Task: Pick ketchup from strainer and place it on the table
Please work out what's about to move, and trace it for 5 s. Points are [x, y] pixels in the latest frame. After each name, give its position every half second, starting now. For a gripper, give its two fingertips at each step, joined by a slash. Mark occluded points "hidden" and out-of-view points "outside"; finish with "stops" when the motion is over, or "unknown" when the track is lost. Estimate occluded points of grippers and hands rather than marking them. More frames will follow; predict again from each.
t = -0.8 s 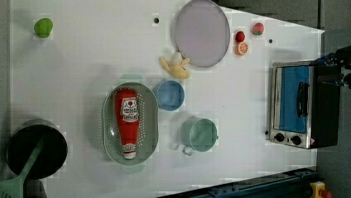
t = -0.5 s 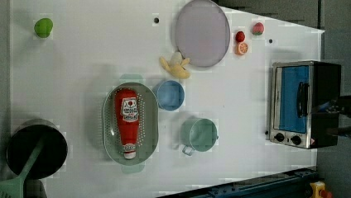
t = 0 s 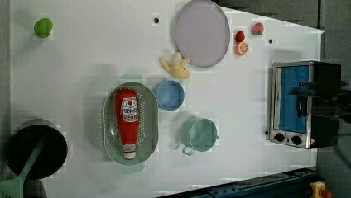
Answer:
red plush ketchup bottle: [127, 120] [127, 120] [127, 120] [127, 120] [128, 120] [129, 117] [140, 117] [174, 110] [219, 78] [224, 85] [230, 92]
black robot gripper: [291, 91]/[301, 111] [237, 100]/[251, 115] [183, 109]/[201, 119] [140, 122]/[162, 127] [122, 125]/[143, 127] [122, 121]/[138, 123] [135, 123]/[148, 125] [166, 113]/[182, 115] [211, 80]/[227, 83] [217, 86]/[232, 91] [223, 93]/[237, 99]

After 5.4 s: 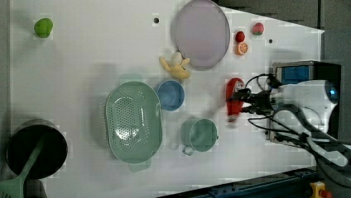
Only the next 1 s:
red plush ketchup bottle: [235, 99] [231, 102] [227, 105]
black robot gripper: [229, 98]/[241, 107] [269, 85]/[281, 91] [310, 72]/[320, 76]

